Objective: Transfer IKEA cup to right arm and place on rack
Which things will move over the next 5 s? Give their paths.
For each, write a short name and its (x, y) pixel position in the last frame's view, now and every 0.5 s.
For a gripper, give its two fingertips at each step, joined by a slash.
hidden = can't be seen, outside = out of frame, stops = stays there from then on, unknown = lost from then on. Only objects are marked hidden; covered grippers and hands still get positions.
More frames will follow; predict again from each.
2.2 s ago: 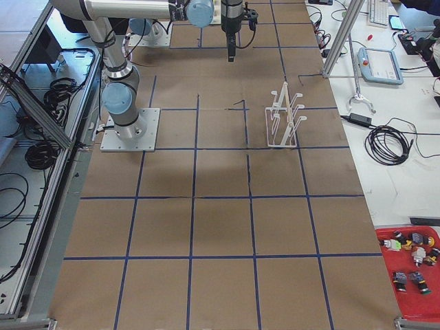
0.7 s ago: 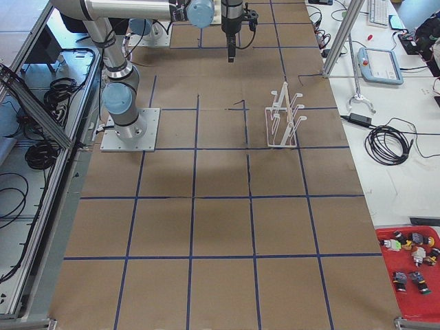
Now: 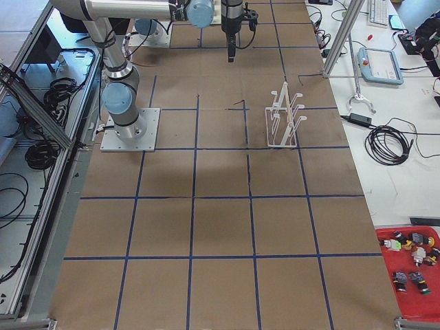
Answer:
robot's left gripper: outside outside outside outside/(238, 3) (234, 4)/(236, 12) (233, 7)/(235, 15) (232, 9)/(234, 16) (232, 9)/(234, 16) (232, 12)/(233, 14) (232, 9)/(232, 9) outside

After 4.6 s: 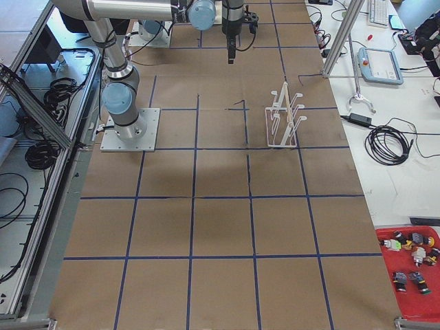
white cup: hidden hidden hidden hidden hidden hidden (270, 10) (264, 17) (261, 20) stops
robot's left gripper: (232, 8)/(232, 8) outside outside outside outside outside (263, 10)/(263, 10) (255, 18)/(255, 18) (253, 21)/(253, 21) stops
robot's right gripper: (230, 49)/(231, 63) (233, 48)/(234, 62) (248, 42)/(250, 57) (256, 32)/(255, 51) (258, 21)/(253, 42) (258, 16)/(250, 36) (260, 17)/(252, 35) (263, 19)/(255, 36) (266, 22)/(258, 38) (267, 22)/(259, 38) (269, 19)/(261, 35)

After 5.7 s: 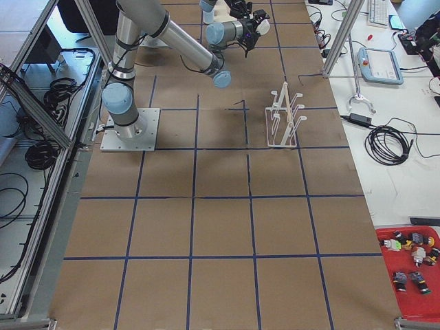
white cup: (261, 23) (261, 23) (261, 23) (261, 23) (268, 27) (275, 32) (286, 46) (298, 66) (307, 79) (306, 86) (302, 90)
robot's left gripper: (252, 22)/(252, 22) (252, 22)/(252, 22) (254, 20)/(252, 21) (259, 16)/(248, 21) (262, 6)/(249, 12) outside/(261, 3) outside outside/(274, 3) outside/(257, 2) outside outside
robot's right gripper: (269, 18)/(261, 34) (268, 19)/(263, 31) (268, 19)/(262, 31) (268, 19)/(262, 31) (271, 18)/(265, 30) (283, 25)/(278, 38) (293, 38)/(292, 53) (306, 59)/(307, 72) (313, 72)/(315, 83) (312, 79)/(314, 90) (307, 83)/(310, 93)

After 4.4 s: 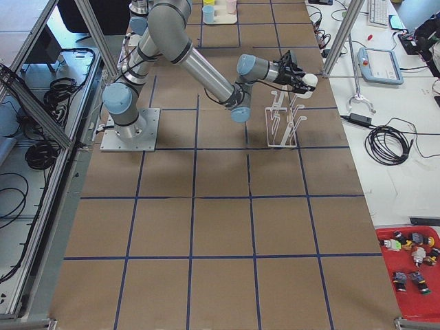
white cup: (307, 86) (303, 89) (300, 94) (298, 98) (297, 103) stops
robot's left gripper: outside outside outside outside outside (210, 1)/(210, 9) (211, 7)/(210, 15) (211, 9)/(210, 17) (210, 11)/(210, 16) (210, 13)/(210, 14) (216, 4)/(216, 4)
robot's right gripper: (312, 78)/(315, 89) (308, 82)/(310, 93) (306, 80)/(309, 94) (308, 63)/(313, 77) (299, 32)/(304, 47) (287, 15)/(292, 32) (277, 3)/(280, 24) (271, 3)/(272, 25) (270, 2)/(268, 23) (269, 3)/(265, 23) (267, 3)/(264, 23)

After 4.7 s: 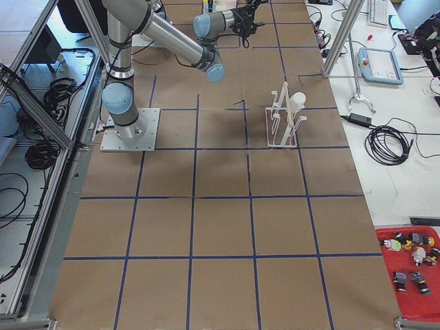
light blue cup: (208, 13) hidden hidden hidden hidden hidden (284, 8) (280, 16) stops
robot's left gripper: (211, 11)/(211, 11) outside outside outside outside outside (278, 6)/(278, 6) (274, 16)/(273, 16) stops
robot's right gripper: (268, 3)/(264, 23) (267, 3)/(264, 23) (267, 3)/(264, 23) (267, 3)/(264, 23) (267, 4)/(263, 24) (267, 5)/(263, 25) (268, 8)/(263, 27) (272, 12)/(265, 29) (275, 15)/(268, 32) (277, 16)/(270, 32) (281, 15)/(274, 32)

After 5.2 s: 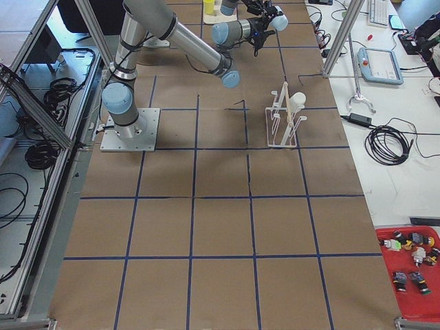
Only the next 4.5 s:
light blue cup: (278, 19) (278, 19) (278, 19) (278, 19) (278, 19) (278, 19) (278, 19) (284, 25) (291, 34) (303, 52)
robot's left gripper: (271, 17)/(270, 18) (271, 17)/(270, 17) (271, 17)/(270, 17) (271, 17)/(270, 17) (271, 17)/(270, 17) (272, 16)/(269, 17) (276, 13)/(265, 15) (278, 3)/(266, 4) outside (293, 3)/(292, 6)
robot's right gripper: (282, 15)/(275, 31) (283, 15)/(276, 31) (283, 13)/(276, 30) (283, 13)/(276, 29) (284, 15)/(278, 27) (283, 15)/(278, 27) (284, 15)/(278, 27) (287, 16)/(281, 29) (296, 26)/(294, 41) (306, 42)/(307, 57)

